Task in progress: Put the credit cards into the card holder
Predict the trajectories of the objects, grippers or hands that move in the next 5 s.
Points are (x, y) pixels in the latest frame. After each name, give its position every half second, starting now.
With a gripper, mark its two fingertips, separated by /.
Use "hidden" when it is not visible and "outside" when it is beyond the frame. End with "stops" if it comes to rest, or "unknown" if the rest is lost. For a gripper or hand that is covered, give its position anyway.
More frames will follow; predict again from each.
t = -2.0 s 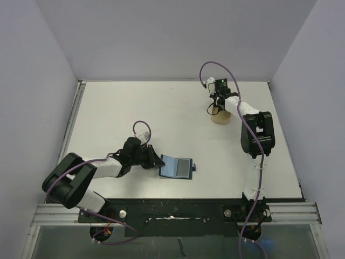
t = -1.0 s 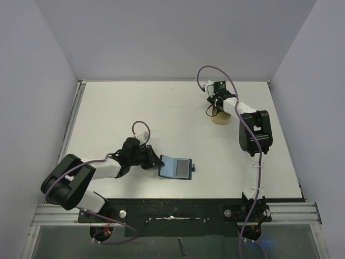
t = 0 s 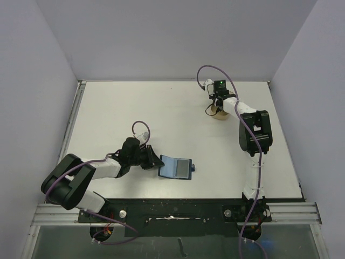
black credit card: hidden hidden hidden hidden hidden hidden (190, 141) (182, 149) (177, 158) (178, 160) (178, 161)
robot's right gripper: (226, 101)/(228, 99) (227, 100)/(228, 98) (227, 99)/(228, 97) (228, 99)/(228, 99) (226, 100)/(226, 100) (212, 104)/(212, 104) (198, 138)/(198, 138) (180, 151)/(180, 151) (178, 163)/(178, 163) (180, 163)/(180, 163) (180, 165)/(180, 165)

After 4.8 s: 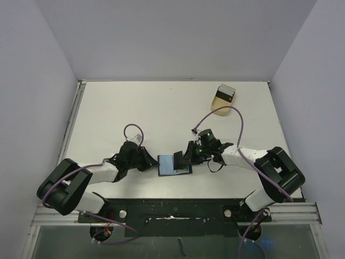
black credit card: (178, 160) (177, 162) (177, 162) (177, 163) (177, 163) (177, 164) (177, 164) (175, 164) (174, 165) (171, 165) (169, 165)
robot's right gripper: (181, 164)/(181, 164) (179, 167)/(179, 167) (180, 166)/(180, 166) (180, 167)/(180, 167) (179, 168)/(179, 168) (179, 168)/(179, 168) (180, 168)/(180, 168) (176, 167)/(178, 168) (178, 163)/(184, 164) (170, 163)/(175, 164) (168, 163)/(173, 162)

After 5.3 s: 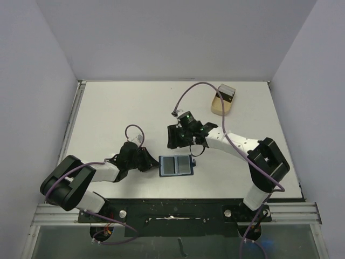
tan oval tray of cards: (223, 100) (223, 100) (223, 100) (223, 100) (223, 100) (222, 101) (219, 105) (214, 112) (211, 117) stops
robot's right gripper: (169, 146)/(177, 145) (205, 114)/(214, 111) (211, 113)/(219, 108) (213, 112)/(222, 107) (212, 114)/(219, 110) (210, 115)/(216, 112) (206, 121)/(212, 118) (196, 127)/(202, 124) (194, 130)/(201, 126) (202, 117)/(212, 111) (209, 111)/(220, 106)

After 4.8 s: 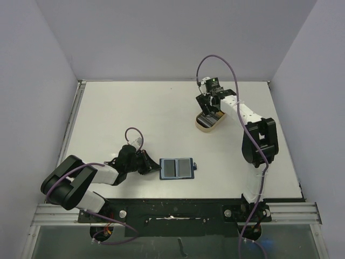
gold credit card: hidden hidden hidden hidden hidden hidden (204, 122) (191, 132) (177, 139) (174, 143) (172, 148)
robot's left gripper: (161, 167)/(161, 167) (161, 168)/(161, 168) (162, 167)/(162, 167) (162, 168)/(162, 168) (162, 168)/(162, 168) (162, 168)/(162, 167) (159, 157)/(164, 155) (162, 146)/(167, 143) (167, 141)/(169, 139) (168, 139)/(168, 139) (166, 146)/(166, 146)
robot's right gripper: (209, 112)/(220, 105) (207, 114)/(217, 109) (207, 113)/(212, 111) (209, 113)/(211, 113) (208, 114)/(209, 113) (211, 110)/(211, 110) (212, 109)/(212, 109) (195, 129)/(195, 129) (182, 136)/(182, 136) (178, 137)/(178, 137) (182, 147)/(188, 148)

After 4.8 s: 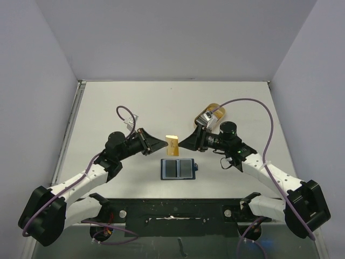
gold credit card: (172, 146) (172, 154) (171, 163) (173, 166) (175, 168) (176, 169) (176, 168) (175, 167) (178, 168) (180, 169) (181, 169)
robot's left gripper: (167, 143)/(167, 143) (165, 153)/(165, 153) (168, 160)/(168, 160) (171, 162)/(171, 162) (172, 165)/(172, 165) (172, 166)/(172, 166) (172, 165)/(172, 165) (171, 164)/(171, 164) (175, 165)/(175, 165) (176, 167)/(179, 166) (177, 167)/(180, 166)
robot's right gripper: (179, 144)/(183, 144) (189, 156)/(197, 157) (189, 166)/(199, 166) (194, 166)/(197, 166) (194, 166)/(197, 166) (193, 169)/(196, 169) stops

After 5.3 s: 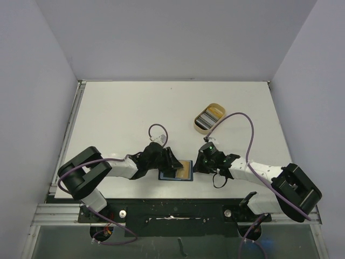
robot's left gripper: (179, 167)/(182, 166) (176, 166)/(180, 165) (178, 168)/(182, 167) (178, 167)/(182, 166) (178, 169)/(182, 168) (184, 169)/(188, 168) (169, 155)/(174, 154) (163, 163)/(169, 160) (163, 166)/(169, 163) (164, 165)/(170, 163) (169, 166)/(175, 162)
robot's right gripper: (194, 169)/(195, 169) (195, 167)/(196, 167) (195, 168)/(196, 168) (195, 170)/(196, 170) (195, 170)/(196, 170) (195, 170)/(196, 170) (193, 163)/(197, 164) (185, 166)/(188, 167) (188, 170)/(191, 170) stops

